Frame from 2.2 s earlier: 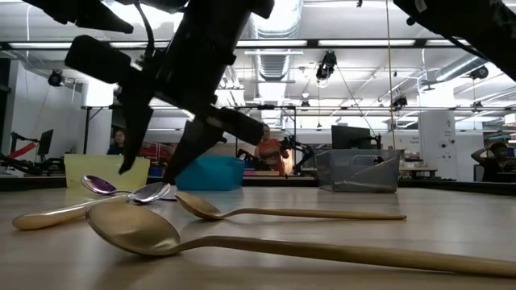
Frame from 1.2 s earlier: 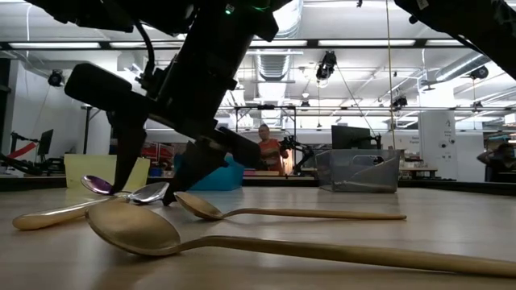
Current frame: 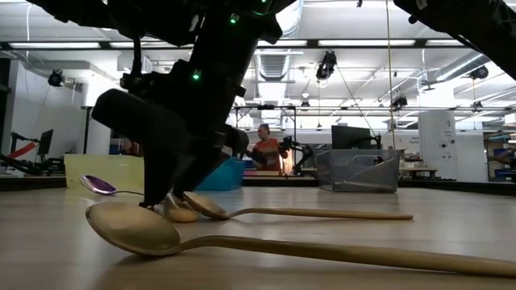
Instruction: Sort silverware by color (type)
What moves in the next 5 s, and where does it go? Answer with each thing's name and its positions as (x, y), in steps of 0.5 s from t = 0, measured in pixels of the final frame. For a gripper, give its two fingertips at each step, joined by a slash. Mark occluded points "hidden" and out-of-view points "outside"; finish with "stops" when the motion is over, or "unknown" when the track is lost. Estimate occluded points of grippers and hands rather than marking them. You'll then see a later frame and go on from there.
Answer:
silver spoon with wooden handle: (179, 208) (182, 198) (171, 207) (171, 207) (171, 207) (171, 207) (171, 207) (175, 205) (186, 201) (226, 129) (232, 76)
gold spoon: (298, 210) (375, 206) stops
robot's left gripper: (131, 26)/(131, 26) (131, 23)/(131, 23) (131, 23)/(131, 23) (133, 24)/(133, 24) (143, 28)/(143, 28) (141, 94)/(141, 94) (137, 152)/(137, 152) (139, 147)/(139, 147) (152, 111)/(152, 111) (135, 76)/(130, 77) (148, 59)/(141, 70)
robot's right gripper: (157, 210)/(180, 205) (157, 206)/(159, 205) (189, 105)/(189, 105) (169, 80)/(169, 80) (220, 150)/(221, 150) (188, 135)/(191, 136) (156, 164)/(173, 165) (143, 215)/(168, 210) (156, 215)/(158, 214) (187, 124)/(188, 125) (199, 59)/(200, 62)

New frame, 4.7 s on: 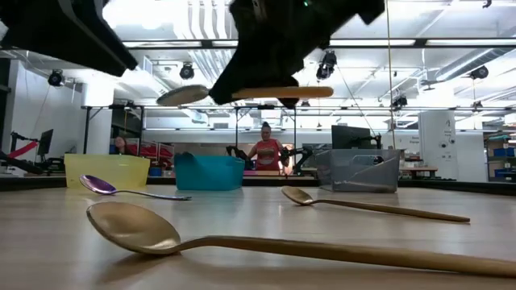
silver spoon with wooden handle: (245, 94) (226, 68) (218, 64) (212, 78) (199, 104) (208, 96) (215, 90) (222, 96) (239, 111) (295, 116) (359, 115)
robot's left gripper: (134, 65)/(124, 69) (157, 64)/(151, 77) (166, 67)/(165, 72) (147, 88)/(147, 88) (131, 116)/(131, 116) (136, 99)/(136, 99) (145, 93)/(145, 93) (154, 92)/(155, 90) (151, 100)/(150, 98) (161, 63)/(166, 70) (168, 59)/(175, 68)
robot's right gripper: (213, 100)/(215, 102) (192, 64)/(193, 67) (179, 59)/(180, 63) (184, 54)/(189, 76) (190, 36)/(194, 43) (208, 88)/(213, 82) (211, 101)/(214, 95) (216, 106)/(216, 104) (234, 122)/(235, 122) (288, 119)/(289, 121) (371, 126)/(373, 126)

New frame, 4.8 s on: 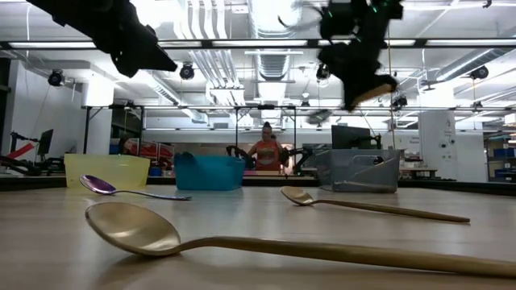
silver spoon with wooden handle: (352, 104) (370, 133) (370, 152) (368, 161) (363, 163) (361, 168) stops
robot's left gripper: (166, 55)/(173, 64) (170, 59)/(178, 67) (182, 67)/(192, 69) (183, 67)/(193, 68) (183, 67)/(193, 68) (183, 67)/(193, 68) (180, 94)/(186, 94) (141, 140)/(128, 148) (128, 172)/(112, 180) (143, 129)/(136, 128) (101, 104)/(96, 90)
robot's right gripper: (344, 111)/(346, 112) (375, 140)/(377, 140) (367, 156)/(369, 156) (367, 167)/(369, 167) (355, 164)/(357, 164) (352, 163)/(356, 164) (345, 140)/(354, 144) (337, 93)/(342, 97) (301, 67)/(305, 74) (243, 70)/(248, 76) (199, 126)/(206, 127)

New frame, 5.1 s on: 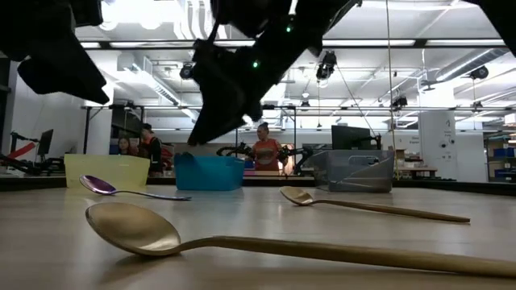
iridescent purple spoon: (134, 190) (134, 190) (134, 190) (119, 192) (110, 191) (110, 191) (110, 191) (111, 192) (112, 192) (100, 187) (123, 109)
robot's left gripper: (105, 99)/(102, 85) (94, 120)/(91, 114) (85, 154)/(84, 156) (73, 190)/(73, 195) (76, 156)/(79, 155) (93, 156)/(103, 152) (84, 194)/(107, 188) (105, 197)/(128, 190) (104, 202)/(115, 200) (109, 197)/(109, 197) (120, 117)/(120, 117)
robot's right gripper: (194, 139)/(201, 140) (191, 166)/(198, 163) (181, 185)/(181, 185) (158, 199)/(158, 199) (189, 164)/(189, 163) (307, 126)/(307, 126) (341, 84)/(341, 84) (349, 72)/(349, 72) stops

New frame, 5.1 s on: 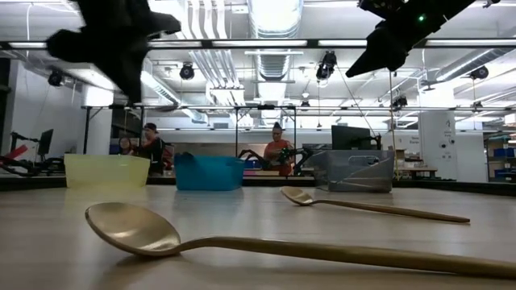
iridescent purple spoon: (127, 93) (154, 117) (180, 141) (201, 162) (203, 169) stops
gold spoon: (375, 206) (375, 206) (375, 206) (375, 206) (375, 206) (375, 206) (375, 206) (375, 206) (375, 206) (371, 204) (352, 203)
robot's left gripper: (133, 104)/(133, 104) (202, 104)/(202, 104) (201, 152)/(201, 152) (208, 163)/(209, 163) (215, 145)/(218, 146) (240, 119)/(241, 120) (228, 101)/(230, 100) (221, 44)/(222, 41) outside outside outside
robot's right gripper: (347, 75)/(347, 75) (347, 75)/(347, 75) (348, 76)/(348, 76) (348, 76)/(348, 76) (348, 76)/(348, 76) (337, 80)/(337, 80) (328, 141)/(328, 141) (318, 155)/(318, 155) (302, 149)/(299, 151) (299, 202)/(289, 196) (282, 229)/(278, 227)

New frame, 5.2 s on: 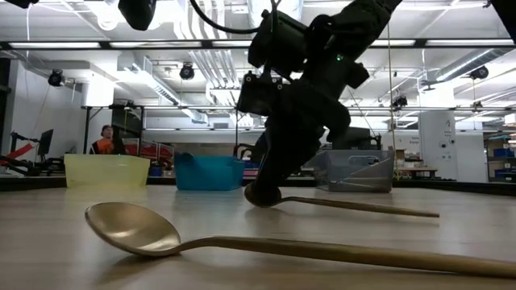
gold spoon: (342, 203) (298, 149) (271, 85) (263, 42) (262, 42) (260, 43) (187, 97) (127, 95) (115, 120) (107, 139) (106, 147)
robot's left gripper: outside (196, 10)/(197, 6) (202, 47)/(205, 35) (245, 50)/(250, 30) (272, 43)/(274, 39) (270, 37)/(270, 36) (202, 100)/(202, 100) (132, 103)/(132, 103) (105, 118)/(105, 118) (107, 150)/(107, 150) (105, 155)/(105, 155)
robot's right gripper: (263, 213)/(263, 214) (248, 131)/(248, 131) (260, 13)/(261, 13) outside outside (261, 2)/(264, 6) (295, 35)/(302, 33) (309, 77)/(312, 75) (307, 83)/(309, 81) stops

